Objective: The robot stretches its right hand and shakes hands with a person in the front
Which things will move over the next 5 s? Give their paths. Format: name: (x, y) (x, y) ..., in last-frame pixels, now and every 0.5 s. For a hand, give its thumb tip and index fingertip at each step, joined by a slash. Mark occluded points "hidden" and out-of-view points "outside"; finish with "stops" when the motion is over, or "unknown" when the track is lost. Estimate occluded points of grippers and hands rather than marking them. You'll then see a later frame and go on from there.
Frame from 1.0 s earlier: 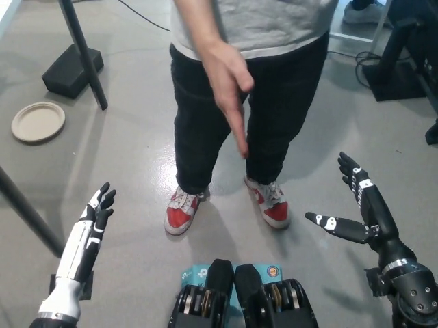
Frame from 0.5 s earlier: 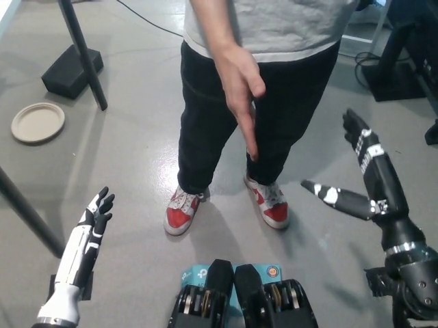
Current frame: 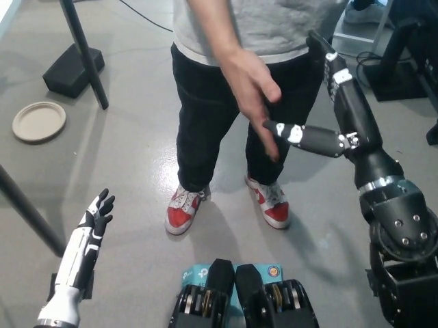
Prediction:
left robot hand: (111, 217)/(106, 190) (112, 217)/(107, 189) (112, 215)/(107, 188) (112, 208)/(109, 182) (112, 207)/(110, 181) (112, 208)/(111, 181) (113, 206)/(111, 180) (113, 205)/(112, 178) (114, 201)/(113, 174) stops
right robot hand: (264, 124)/(312, 33) (241, 128)/(276, 49) (227, 124)/(255, 53) (225, 76)/(244, 28) (238, 40)/(264, 1) (253, 12)/(284, 0) (250, 31)/(277, 11) (242, 83)/(255, 44) (229, 49)/(242, 8) (236, 32)/(261, 3) (253, 48)/(276, 16)
human hand: (275, 98)/(275, 159) (306, 91)/(305, 126) (310, 87)/(300, 112) (291, 61)/(294, 85) (308, 46)/(305, 60) (344, 37)/(335, 48) (337, 50)/(332, 63) (300, 76)/(305, 96) (296, 50)/(296, 65) (320, 40)/(314, 52) (336, 51)/(325, 65)

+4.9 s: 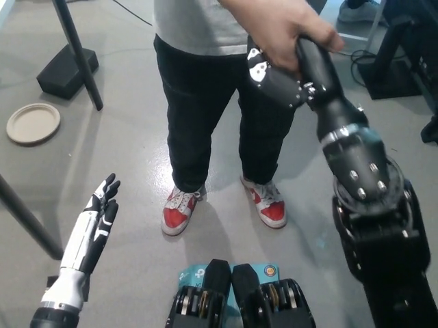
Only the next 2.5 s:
left robot hand: (114, 201)/(114, 174) (114, 201)/(113, 174) (115, 201)/(113, 172) (116, 200)/(114, 170) (116, 200)/(114, 171) (116, 210)/(114, 181)
right robot hand: (253, 40)/(277, 8) (253, 79)/(271, 47) (243, 109)/(266, 55) (263, 137)/(290, 59) (301, 177)/(333, 112) (313, 200)/(350, 147)
human hand: (341, 46)/(327, 57) (318, 73)/(318, 93) (293, 60)/(296, 110) (265, 36)/(270, 120) (190, 39)/(192, 101) outside

